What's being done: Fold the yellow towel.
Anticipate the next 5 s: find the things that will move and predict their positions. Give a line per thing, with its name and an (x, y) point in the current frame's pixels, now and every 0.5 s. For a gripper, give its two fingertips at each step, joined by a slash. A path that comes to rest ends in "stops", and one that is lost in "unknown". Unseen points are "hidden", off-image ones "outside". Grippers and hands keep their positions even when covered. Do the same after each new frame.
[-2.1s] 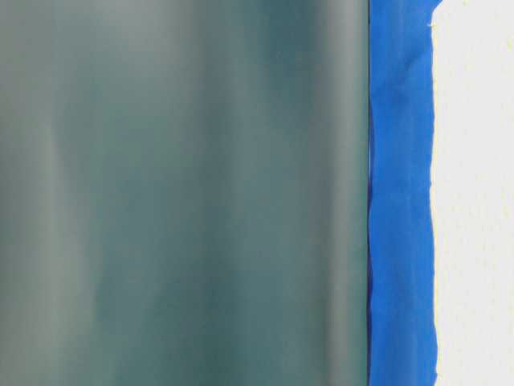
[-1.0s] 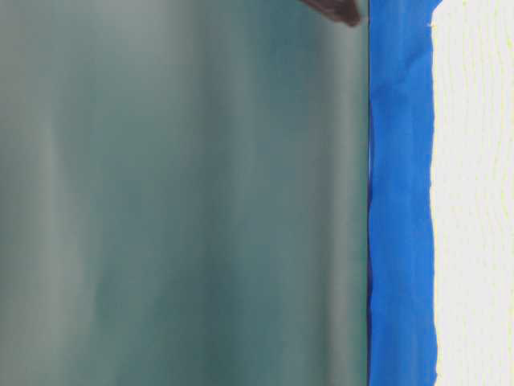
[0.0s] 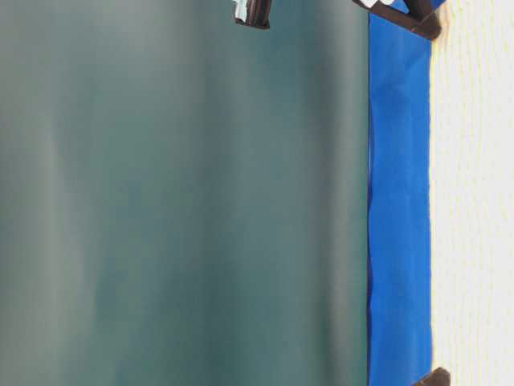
yellow striped towel: (474, 193) (462, 194) (453, 194) (446, 192) (440, 191) (466, 198) (492, 197) (504, 193) stops
left gripper: (447, 373)/(448, 376) (418, 373)/(419, 376) (401, 372)/(402, 376) outside outside outside outside outside outside outside outside
right gripper: (435, 38)/(439, 34) (418, 30)/(423, 26) (408, 25)/(413, 21) outside outside outside outside outside outside outside outside

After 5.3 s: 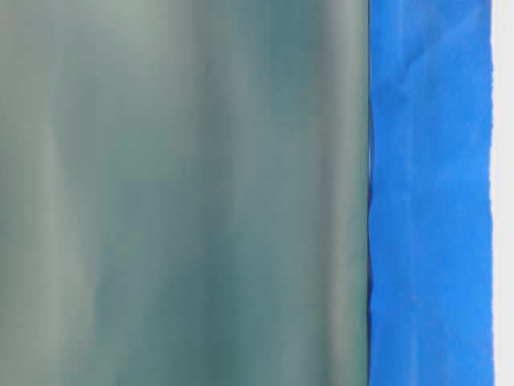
yellow striped towel: (503, 191) (474, 192) (445, 193) (419, 195) (398, 198) (378, 200) (394, 115) (402, 64) (438, 56) (449, 108) (458, 154)
left gripper: outside outside outside outside outside (301, 233)/(307, 237) (317, 80)/(323, 84) (360, 0)/(366, 0) (430, 0)/(437, 0) (477, 91)/(480, 96) (502, 173)/(502, 181)
right gripper: outside outside outside outside outside (285, 111)/(289, 107) (277, 141)/(281, 138) (280, 122)/(284, 119) (309, 111)/(313, 108) (326, 156)/(330, 152) (334, 191)/(338, 187)

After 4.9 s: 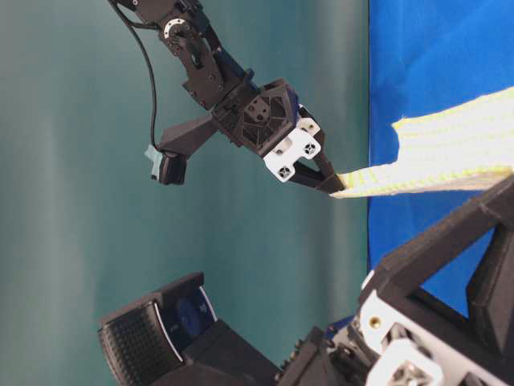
yellow striped towel: (458, 150) (459, 168) (460, 185) (460, 191) (460, 191) (460, 191) (460, 191) (459, 190) (454, 189) (445, 189) (436, 189)
left gripper: (512, 165)/(512, 173) (450, 205)/(455, 216) (387, 245)/(396, 258) (329, 271)/(337, 280) (301, 276)/(308, 282) (299, 257)/(304, 261) (341, 237)/(345, 240) (393, 230)/(396, 233) (399, 230)/(403, 234) (379, 229)/(382, 233) (358, 228)/(361, 231)
right gripper: (339, 191)/(343, 188) (316, 187)/(320, 184) (293, 183)/(297, 179) (264, 136)/(271, 132) (255, 104)/(265, 99) (286, 119)/(294, 115) (348, 139)/(354, 135) (398, 147)/(403, 144) (399, 147)/(404, 144) (381, 144)/(385, 140) (362, 140)/(367, 136)

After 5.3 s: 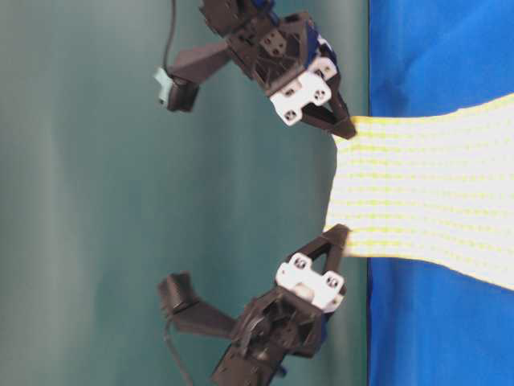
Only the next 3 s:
yellow striped towel: (430, 189) (444, 189) (469, 186) (486, 186) (487, 192) stops
left gripper: (345, 228)/(348, 231) (403, 253)/(408, 258) (472, 273)/(474, 278) (512, 284)/(512, 290) (512, 285)/(512, 292) (486, 293)/(488, 305) (358, 344)/(369, 356)
right gripper: (350, 138)/(355, 133) (372, 120)/(378, 115) (445, 107)/(453, 101) (502, 101)/(509, 94) (512, 105)/(512, 97) (481, 101)/(483, 89) (331, 30)/(341, 21)

